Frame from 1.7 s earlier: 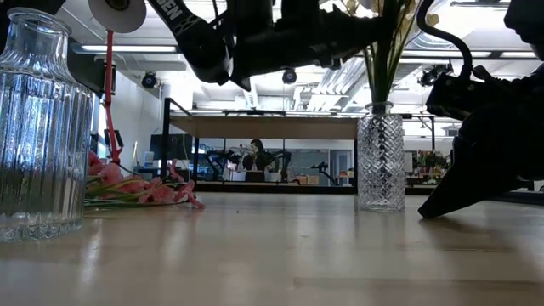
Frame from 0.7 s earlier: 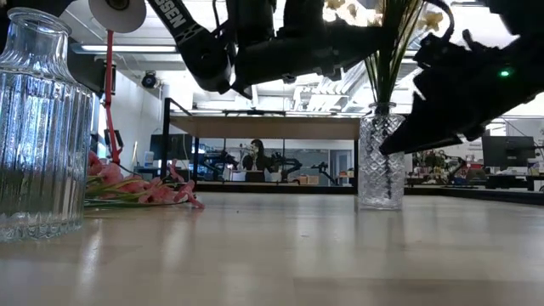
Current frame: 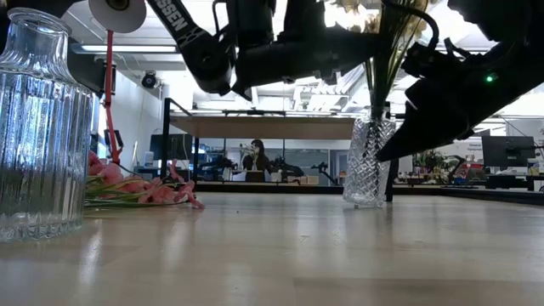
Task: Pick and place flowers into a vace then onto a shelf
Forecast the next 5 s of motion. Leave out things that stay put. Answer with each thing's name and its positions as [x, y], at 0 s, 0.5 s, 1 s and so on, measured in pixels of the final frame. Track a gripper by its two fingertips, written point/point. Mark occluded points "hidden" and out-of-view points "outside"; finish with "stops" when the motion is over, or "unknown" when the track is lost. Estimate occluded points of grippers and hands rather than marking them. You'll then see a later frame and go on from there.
diamond-patterned glass vase: [371, 159] [368, 159] [366, 160] [366, 161] [362, 161] [370, 161] [377, 160] [384, 160] [393, 160] [401, 159] [414, 158]
yellow flower bunch: [377, 83] [373, 86] [370, 88] [368, 93] [366, 95] [371, 97] [376, 99] [381, 98] [388, 96] [394, 92] [404, 88]
blue flower bunch: [388, 48] [383, 52] [378, 56] [377, 61] [374, 65] [378, 70] [382, 76] [387, 83] [395, 88] [402, 87] [411, 85]
robot's left gripper: [389, 40]/[390, 38] [385, 44]/[386, 41] [378, 54]/[379, 50] [378, 61]/[380, 57] [378, 64]/[380, 59] [376, 82]/[378, 78] [379, 98]/[382, 94] [380, 104]/[385, 97] [377, 116]/[387, 103] [365, 120]/[376, 104] [356, 65]/[366, 46]
robot's right gripper: [379, 156]/[390, 154] [382, 147]/[396, 147] [361, 144]/[381, 144] [344, 153]/[366, 149] [342, 156]/[365, 153] [351, 160]/[367, 156] [363, 162]/[379, 157] [368, 161]/[383, 156] [378, 164]/[394, 159] [387, 165]/[401, 160] [400, 154]/[411, 155]

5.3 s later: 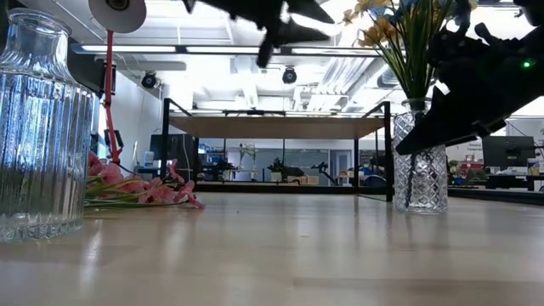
diamond-patterned glass vase: [420, 157] [414, 150] [409, 156] [408, 156] [408, 155] [411, 154] stops
blue flower bunch: [415, 83] [411, 78] [407, 80] [405, 78] [406, 77] [409, 76] stops
robot's left gripper: [328, 40]/[335, 22] outside outside outside outside outside [232, 8]/outside [237, 9]/outside [271, 4]/outside outside outside
robot's right gripper: [403, 154]/[412, 155] [393, 141]/[402, 144] [388, 151]/[397, 153] [391, 151]/[395, 152] [404, 167]/[403, 164] [433, 177]/[419, 166] outside/[500, 205] outside/[512, 208] outside/[542, 223] outside/[525, 214] outside/[520, 204]

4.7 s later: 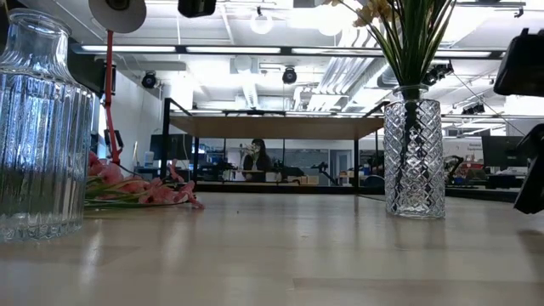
ribbed glass vase: [37, 129] [37, 129] [37, 129] [37, 129] [37, 129] [47, 132] [58, 135] [92, 139] [170, 145] [220, 147] [220, 147]
robot's left gripper: outside outside outside outside outside outside outside [81, 167]/[101, 151] [105, 175]/[131, 177] [76, 172]/[96, 168] outside
robot's right gripper: outside/[525, 212] outside/[520, 200] outside/[531, 202] [534, 165]/[494, 185] [472, 173]/[462, 190] [526, 216]/[501, 220] outside outside/[538, 221] outside outside/[539, 224] outside/[528, 219]

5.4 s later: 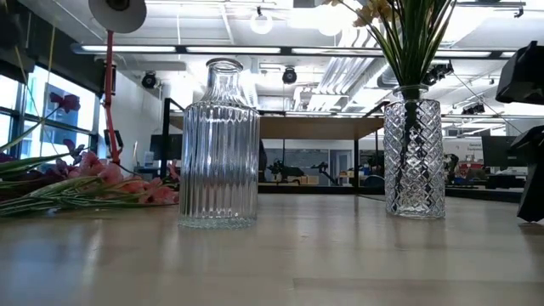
ribbed glass vase: [220, 147] [220, 147] [220, 147] [220, 147] [220, 147] [220, 147] [218, 146] [216, 145] [206, 148] [197, 150] [195, 150]
purple flower bunch: [30, 168] [30, 168] [44, 170] [89, 136] [149, 76] [209, 16] [226, 10] [233, 17] [227, 31] [222, 44] [224, 54]
pink flower bunch: [106, 189] [106, 189] [111, 191] [115, 192] stops
robot's left gripper: outside outside outside [16, 193]/[23, 192] [151, 48]/[156, 46] outside outside outside [247, 33]/[250, 29] [238, 56]/[243, 50] [230, 70]/[247, 51]
robot's right gripper: outside/[528, 220] outside/[528, 220] [532, 219]/[506, 219] [531, 219]/[505, 219] [525, 217]/[502, 217] [525, 218]/[501, 217] [536, 222]/[509, 220] [538, 223]/[510, 221] outside/[518, 225] outside outside/[519, 209]

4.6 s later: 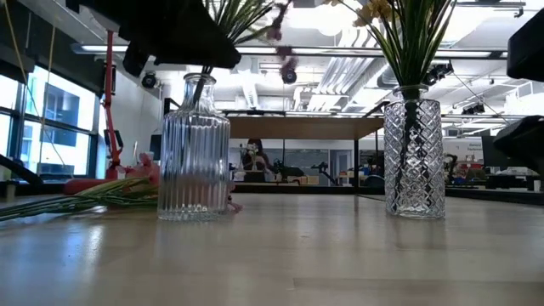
purple flower bunch: [221, 47] [225, 56] [224, 62] stops
pink flower bunch: [117, 193] [117, 193] [117, 193] [117, 193] [115, 193] [111, 192] [100, 178] [115, 49] hidden hidden hidden
robot's left gripper: [234, 63]/[241, 56] [229, 68]/[248, 45] [182, 90]/[202, 64] [28, 166]/[66, 145] [41, 216]/[88, 205] [57, 216]/[78, 216] [57, 204]/[62, 203] [107, 53]/[111, 52] outside outside outside
robot's right gripper: outside outside/[514, 209] outside/[508, 210] outside/[487, 203] [534, 246]/[487, 232] [527, 238]/[484, 226] [521, 235]/[481, 224] [512, 231]/[476, 222] stops

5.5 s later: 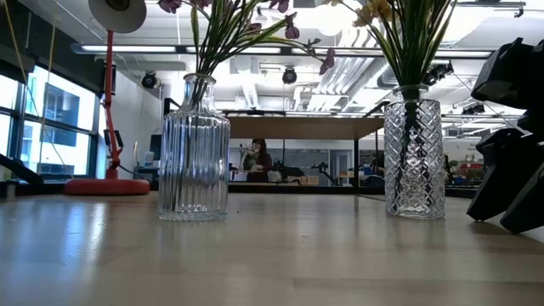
purple flower bunch: [224, 63] [224, 63] [224, 63] [224, 64] [224, 64] [224, 64] [224, 61] [228, 61] [240, 58] stops
pink flower bunch: hidden hidden hidden hidden hidden [209, 20] [207, 34] [215, 42] [223, 44] [222, 48] [222, 52]
robot's left gripper: outside outside outside outside outside outside outside outside [250, 16]/[247, 8] [245, 33]/[242, 21] [246, 53]/[245, 42]
robot's right gripper: [508, 229]/[474, 221] [516, 233]/[479, 225] [496, 230]/[468, 225] [496, 230]/[468, 226] [496, 231]/[469, 226] [498, 232]/[470, 228] [497, 232]/[469, 228] [499, 236]/[471, 229] [500, 237]/[472, 229] [503, 239]/[474, 231] [506, 240]/[476, 232]

